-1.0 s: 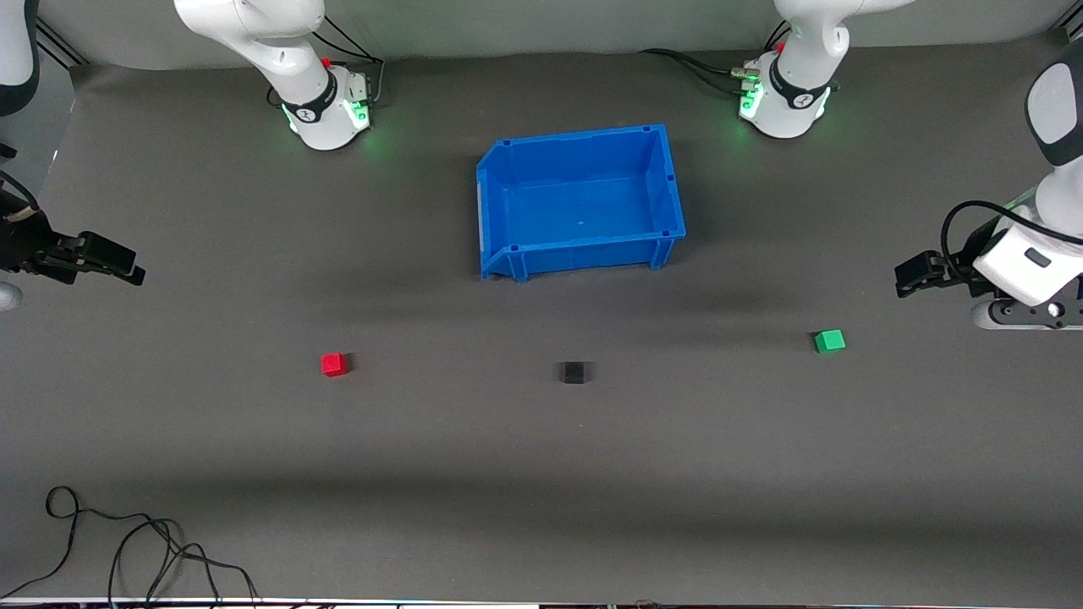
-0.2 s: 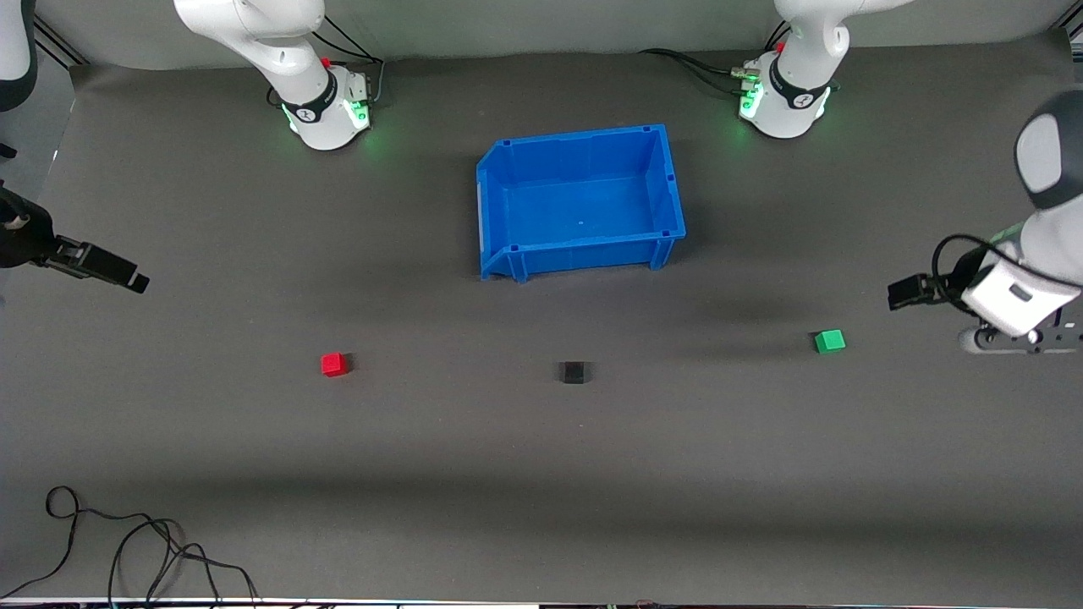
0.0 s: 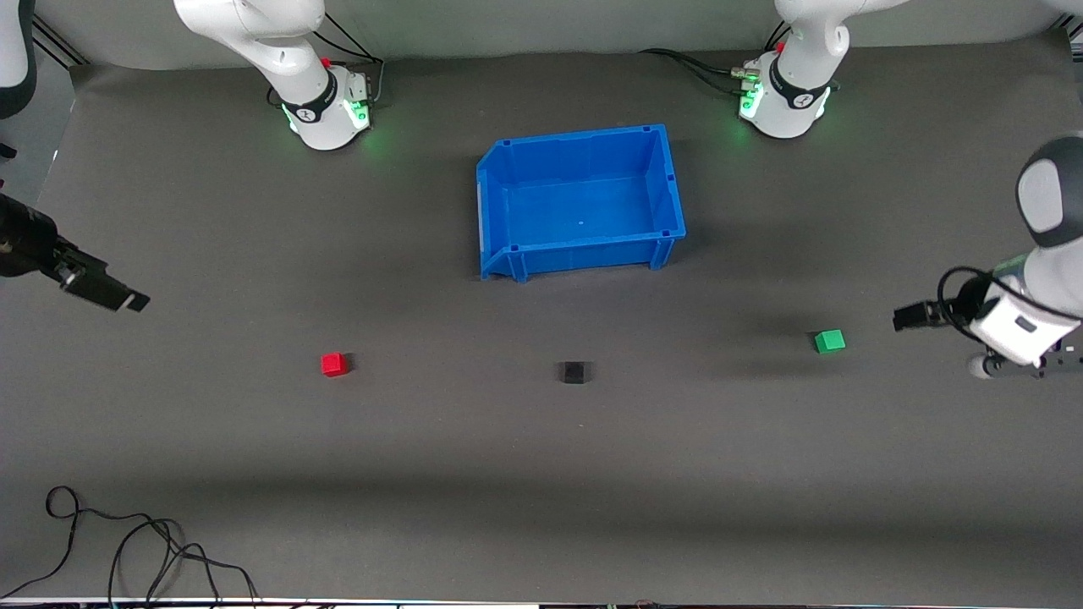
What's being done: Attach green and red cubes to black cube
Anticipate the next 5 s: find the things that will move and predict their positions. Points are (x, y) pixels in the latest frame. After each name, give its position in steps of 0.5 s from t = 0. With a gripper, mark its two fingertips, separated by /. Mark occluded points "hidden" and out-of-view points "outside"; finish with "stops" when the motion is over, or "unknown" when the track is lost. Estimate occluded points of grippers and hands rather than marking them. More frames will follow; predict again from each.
red cube: (335, 364) (335, 364) (335, 364) (335, 364) (335, 367) (354, 374) (398, 385) (455, 385) (520, 379) (546, 376) (557, 375)
green cube: (829, 340) (829, 340) (829, 340) (830, 341) (834, 348) (805, 360) (736, 379) (678, 381) (625, 374) (607, 372) (602, 372)
robot's left gripper: (898, 327)/(956, 322) (848, 352)/(897, 348) (814, 352)/(850, 346) (822, 350)/(842, 348) (826, 353)/(844, 350) (813, 378)/(829, 367) (743, 393)/(749, 375) (668, 395)/(668, 376) (624, 386)/(623, 368) (612, 383)/(611, 365) (605, 383)/(604, 365)
robot's right gripper: (106, 271)/(144, 305) (199, 286)/(205, 343) (287, 340)/(289, 389) (322, 351)/(326, 395) (327, 355)/(329, 387) (328, 365)/(330, 383) (381, 380)/(381, 401) (464, 379)/(462, 399) (524, 370)/(522, 389) (547, 370)/(544, 388) (555, 367)/(553, 385)

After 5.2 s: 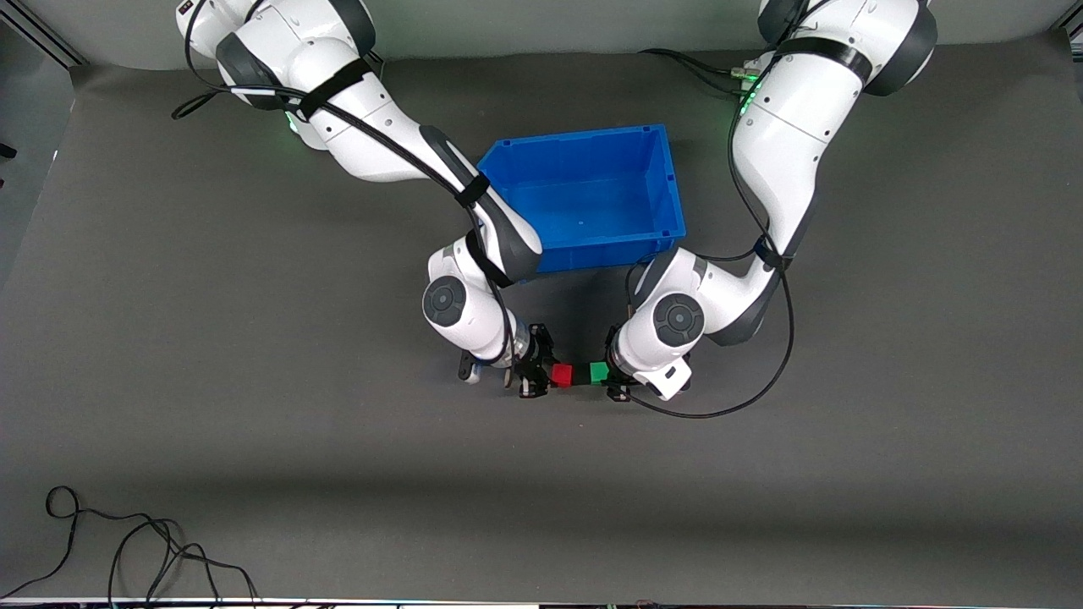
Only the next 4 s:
robot's left gripper: (605, 383)/(604, 365) (605, 383)/(604, 366) (602, 384)/(602, 365) (619, 420)/(618, 373) (715, 420)/(736, 373) (816, 396)/(859, 364) (870, 346)/(927, 328) (924, 296)/(990, 290) (928, 299)/(996, 293)
robot's right gripper: (555, 367)/(553, 385) (555, 367)/(555, 385) (558, 354)/(557, 398) (494, 347)/(501, 397) (350, 311)/(378, 359) (200, 285)/(245, 318) (89, 281)/(148, 290) (66, 282)/(129, 283) (76, 281)/(139, 280)

